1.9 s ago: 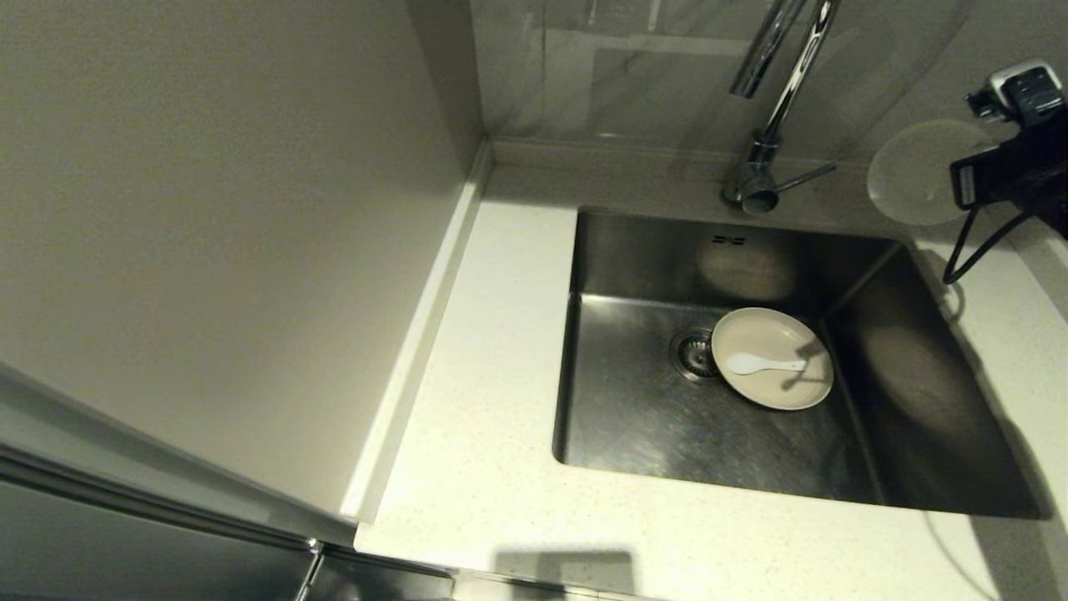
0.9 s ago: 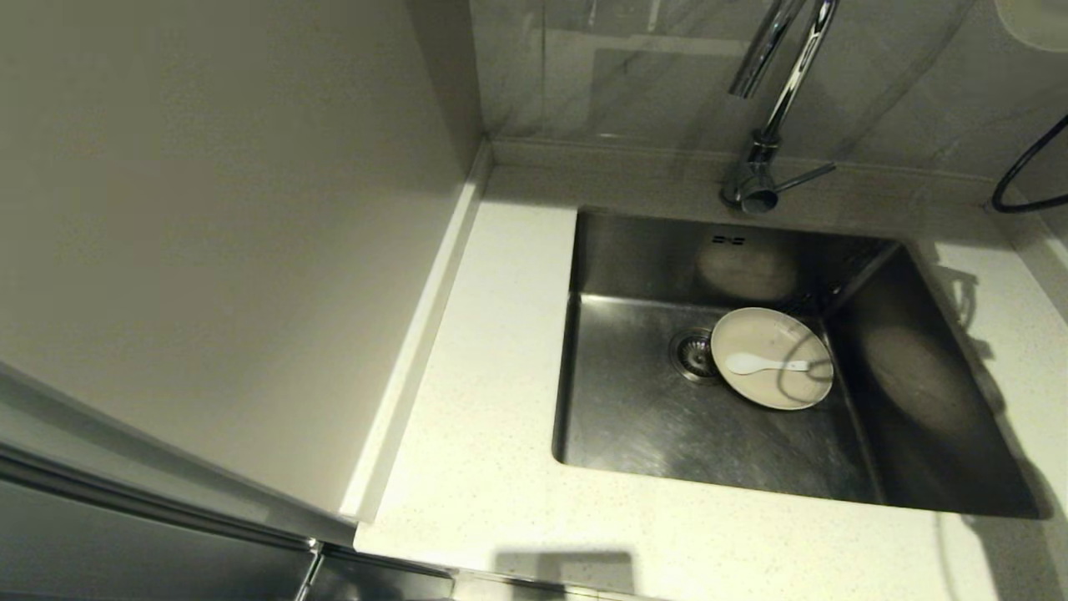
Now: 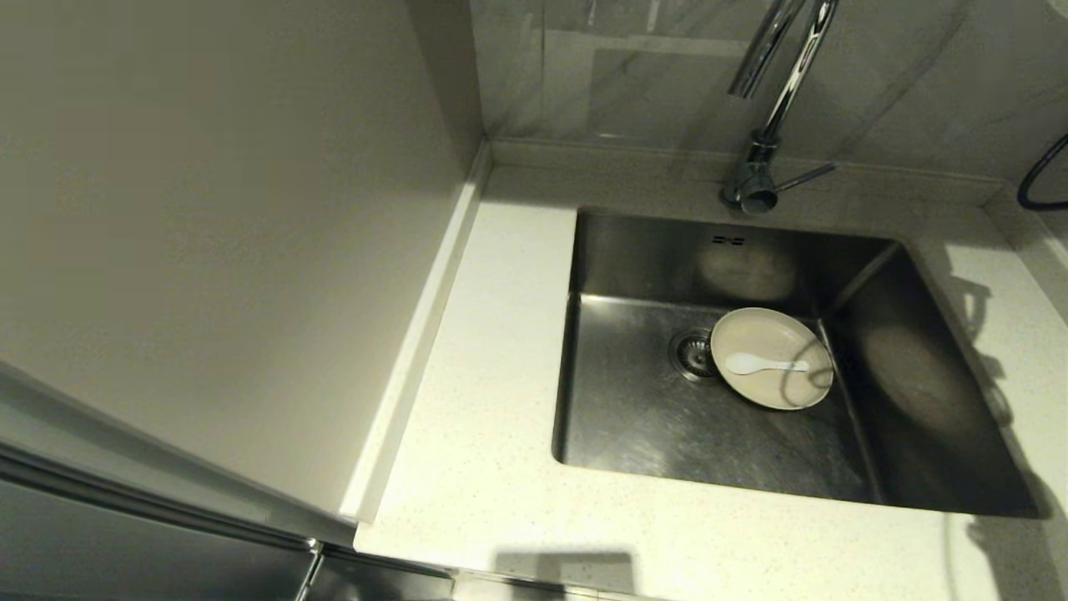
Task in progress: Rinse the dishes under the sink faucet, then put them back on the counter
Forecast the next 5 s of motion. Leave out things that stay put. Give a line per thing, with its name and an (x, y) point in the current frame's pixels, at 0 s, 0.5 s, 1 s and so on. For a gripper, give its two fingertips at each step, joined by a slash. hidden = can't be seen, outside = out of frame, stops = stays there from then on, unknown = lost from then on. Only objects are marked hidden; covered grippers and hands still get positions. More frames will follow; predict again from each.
white bowl: hidden (1061, 38) hidden hidden (1025, 157) (1058, 115) (1065, 235) (1061, 284) (1052, 303) (1040, 326) (1041, 345)

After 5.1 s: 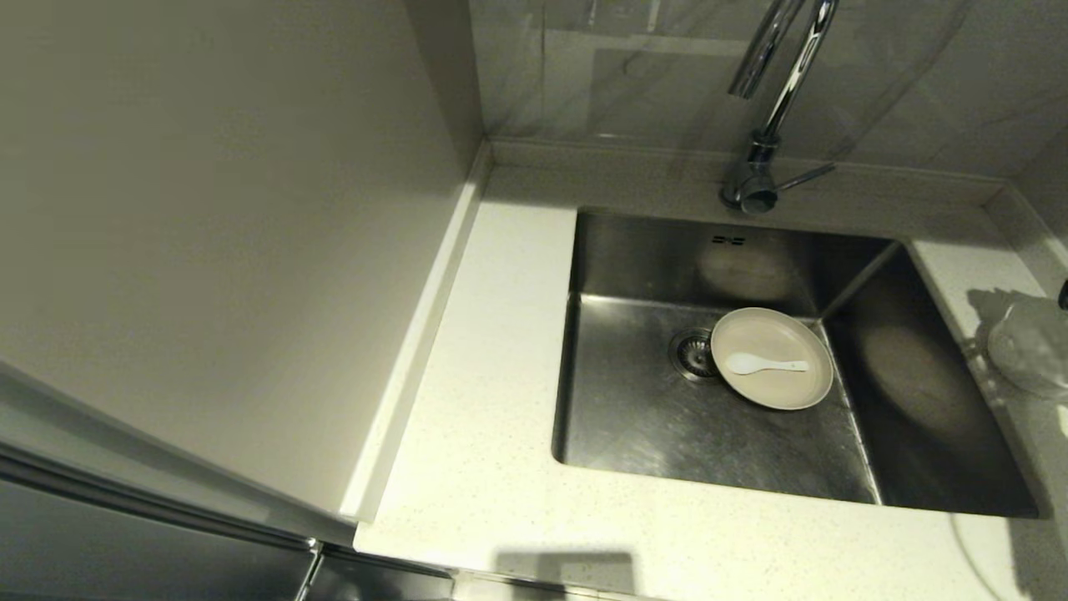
robot's right gripper: outside outside (944, 123)/(1046, 119) (888, 253)/(986, 242) (825, 264)/(914, 275) (808, 300)/(881, 333) (774, 327)/(833, 365) (772, 319)/(832, 352) (756, 314)/(814, 344) stops

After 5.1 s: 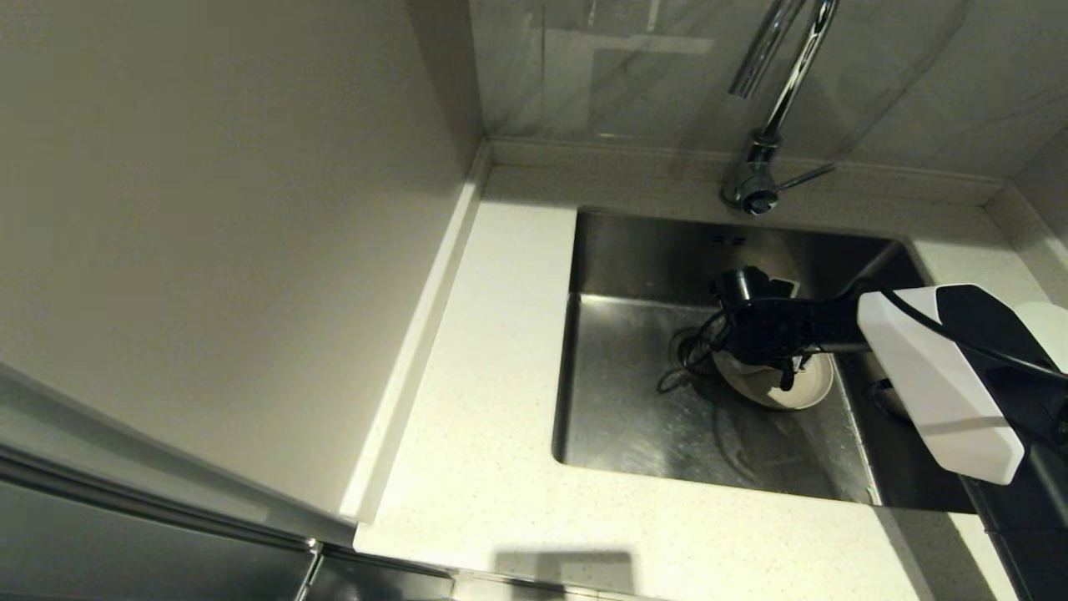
robot's right gripper: (754, 318)/(814, 340) (761, 325)/(822, 344) (780, 338)/(845, 352) (796, 334)/(864, 346) (766, 333)/(827, 354) (746, 327)/(799, 355) (727, 295)/(774, 323) (745, 304)/(802, 323) (734, 312)/(792, 326) (754, 321)/(816, 327) (773, 309)/(837, 310)

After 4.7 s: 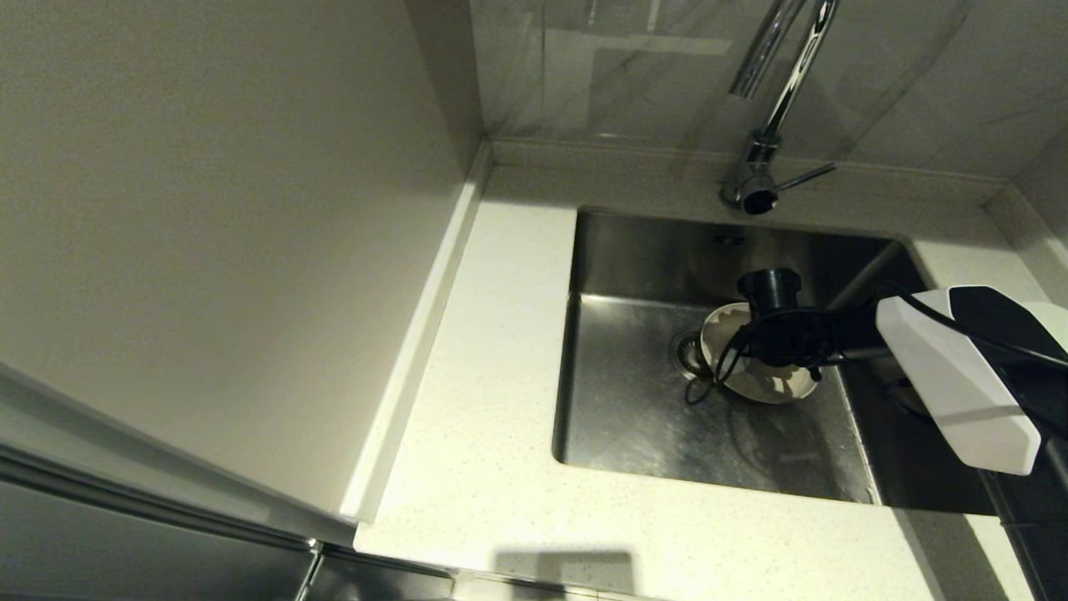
robot's right gripper: (767, 321)/(830, 323) (766, 310)/(830, 310) (749, 326)/(811, 324) (760, 339)/(823, 336) (754, 318)/(818, 315) (752, 320)/(818, 323) (752, 323)/(814, 346) (751, 327)/(810, 349) (753, 333)/(812, 352) (757, 337)/(806, 352) (781, 342)/(783, 343)

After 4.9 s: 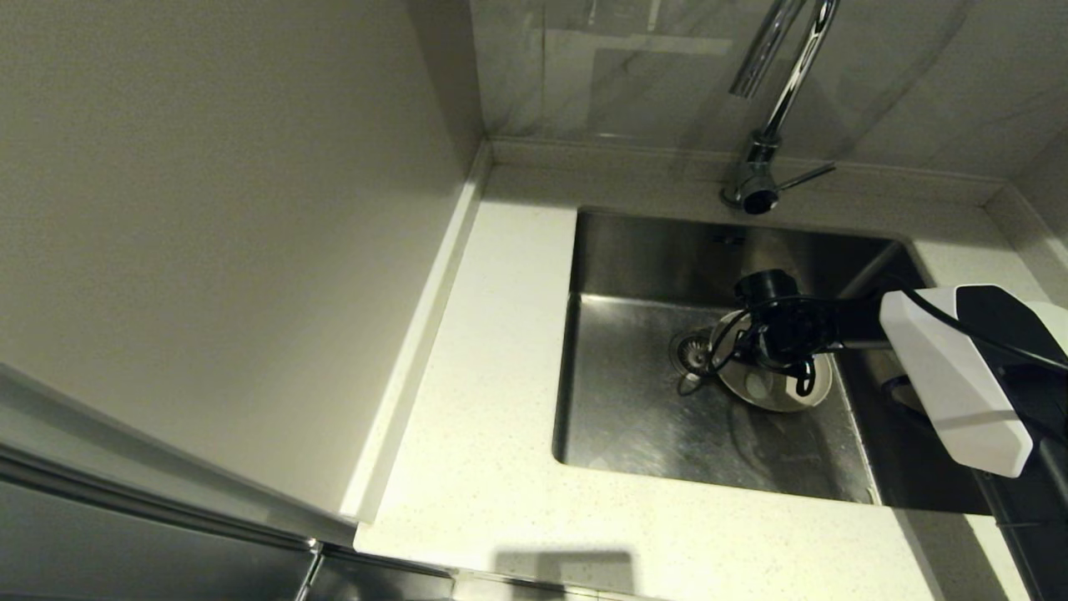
robot's right gripper: (777, 341)/(787, 344) (786, 339)/(788, 339) (810, 333)/(812, 333) (785, 331)/(825, 337) (763, 356)/(818, 361) (753, 345)/(812, 352) (757, 347)/(819, 355) (760, 349)/(823, 358) (775, 343)/(837, 356) (774, 336)/(836, 353) (768, 341)/(830, 359)

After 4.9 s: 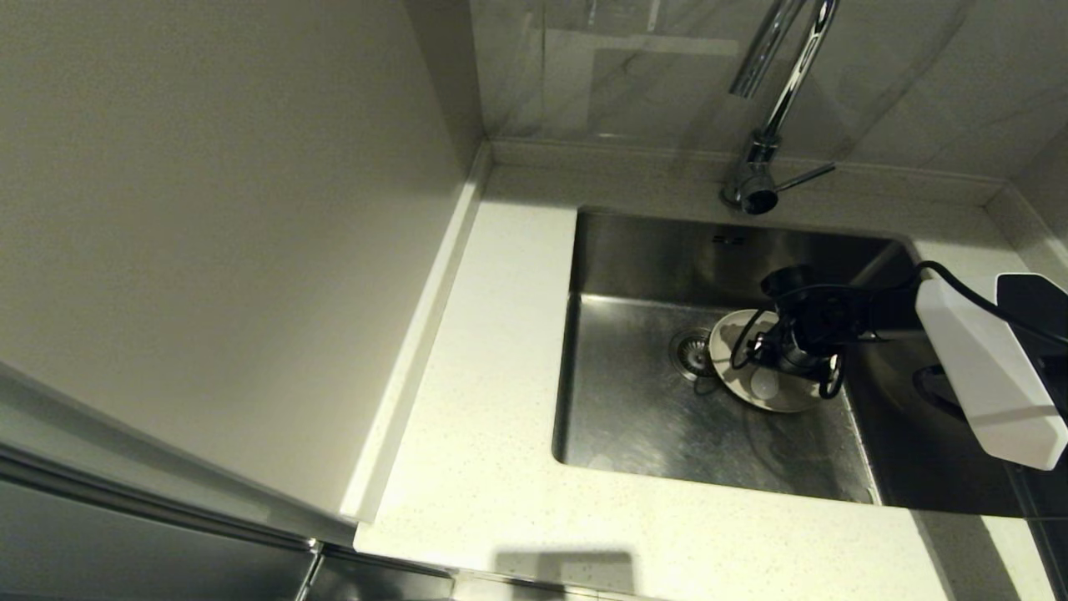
white soup spoon: (764, 364) (764, 364) (764, 364) (764, 364) (764, 364) (764, 364) (766, 364) (772, 358) (780, 346) (794, 334) (828, 311)
robot's right gripper: (769, 340)/(831, 359) (759, 347)/(820, 365) (759, 350)/(820, 367) (763, 347)/(824, 363) (764, 351)/(826, 367) (762, 350)/(824, 367) (777, 356)/(801, 362) (790, 354)/(791, 355) (799, 333)/(800, 334) (828, 294)/(830, 294) (859, 283)/(861, 283)

